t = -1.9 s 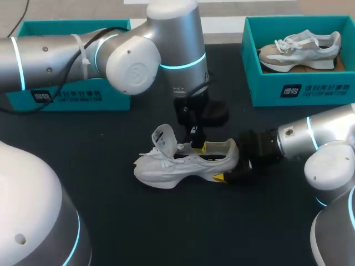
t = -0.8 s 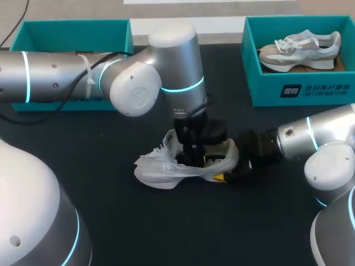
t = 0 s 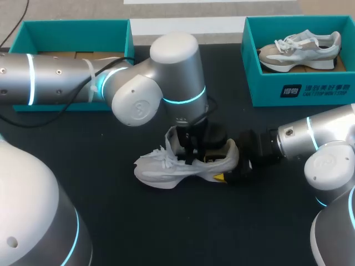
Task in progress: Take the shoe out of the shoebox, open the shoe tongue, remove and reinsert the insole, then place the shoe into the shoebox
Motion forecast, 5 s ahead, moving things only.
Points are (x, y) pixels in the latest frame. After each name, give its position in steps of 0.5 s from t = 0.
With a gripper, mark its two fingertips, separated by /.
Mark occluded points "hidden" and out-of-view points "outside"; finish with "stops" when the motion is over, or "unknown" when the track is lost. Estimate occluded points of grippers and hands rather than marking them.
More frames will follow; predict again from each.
blue and black insole: (189, 162) (189, 160) (189, 158) (190, 155) (198, 151) (204, 149) (205, 149) (205, 149) (205, 148) (206, 145) (208, 140)
robot's left gripper: (201, 166)/(199, 172) (199, 167)/(199, 167) (192, 157)/(192, 158) (192, 153)/(192, 153) (205, 147)/(204, 148) (216, 142)/(213, 149) (216, 140)/(213, 153) (215, 141)/(214, 152) (218, 141)/(218, 150) (223, 145)/(223, 147) (222, 138)/(222, 140)

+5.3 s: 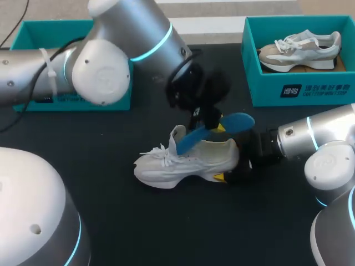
blue and black insole: (211, 135) (214, 110) (215, 93) (212, 90) (209, 76) (206, 79) (206, 81) (206, 78) (207, 78) (213, 87) (219, 96)
robot's left gripper: (223, 130)/(222, 132) (229, 105)/(228, 107) (224, 89)/(223, 90) (224, 83)/(224, 84) (222, 61)/(222, 61) (216, 60)/(216, 60) (218, 52)/(218, 51) (215, 42)/(215, 41) (217, 46)/(217, 45) (228, 48)/(228, 47) (228, 58)/(228, 57)

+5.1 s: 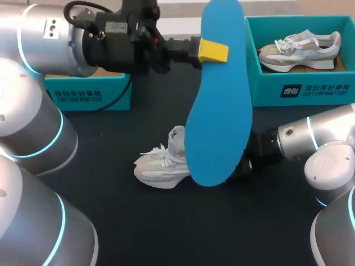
robot's right gripper: (214, 179)/(213, 157) (214, 179)/(213, 157) (214, 179)/(213, 157) (214, 179)/(213, 157) (214, 179)/(213, 157) (216, 179)/(216, 154) (226, 177)/(225, 153) (231, 172)/(232, 148) (232, 168)/(236, 146) (232, 170)/(234, 146) (229, 168)/(231, 143)

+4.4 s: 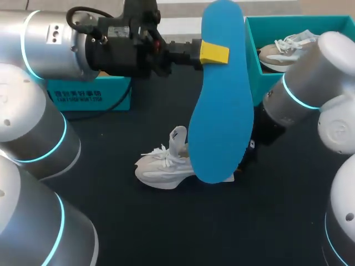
white and beige sneaker: (187, 163) (187, 163) (187, 163) (187, 163) (187, 163) (187, 163) (187, 163) (187, 163) (186, 159) (185, 149) (189, 144)
robot's right gripper: (232, 170)/(235, 146) (230, 168)/(231, 143) (229, 162)/(230, 138) (227, 162)/(227, 137) (226, 163)/(227, 138) (219, 155)/(222, 131) (207, 154)/(208, 130) (206, 158)/(206, 141) (206, 153)/(206, 152) (207, 152)/(207, 151) (210, 155)/(211, 154)

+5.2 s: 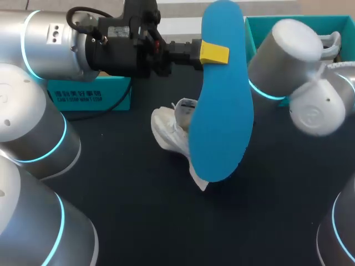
white and beige sneaker: (191, 143) (195, 140) (195, 145) (195, 151) (194, 154) stops
robot's right gripper: (212, 154)/(213, 153) (215, 154)/(216, 154) (215, 160)/(216, 160) (209, 166)/(210, 166) (208, 168)/(209, 168) (196, 166)/(215, 166) (202, 162)/(227, 164) (201, 147)/(223, 154) (221, 135)/(233, 147) (237, 129)/(239, 145) (237, 124)/(239, 141)

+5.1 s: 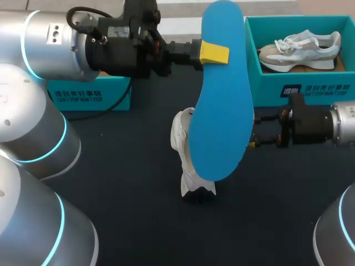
blue and black insole: (222, 96) (222, 96) (210, 85) (198, 73) (189, 61) (185, 61) (181, 76) (174, 97) (170, 114) (172, 126) (181, 133)
robot's left gripper: (228, 59)/(228, 58) (228, 59)/(228, 58) (217, 55)/(217, 54) (196, 64)/(196, 65) (190, 58)/(190, 60) (185, 61)/(185, 63) (177, 82)/(177, 84) (170, 109)/(170, 111) (167, 125)/(167, 126) (172, 138)/(172, 139) (183, 147)/(183, 148)
robot's right gripper: (238, 124)/(240, 141) (238, 124)/(240, 141) (238, 124)/(240, 141) (238, 124)/(240, 141) (238, 124)/(240, 141) (238, 124)/(240, 141) (238, 124)/(240, 141) (238, 124)/(240, 141) (238, 123)/(240, 141) (237, 122)/(238, 140) (217, 111)/(219, 130)

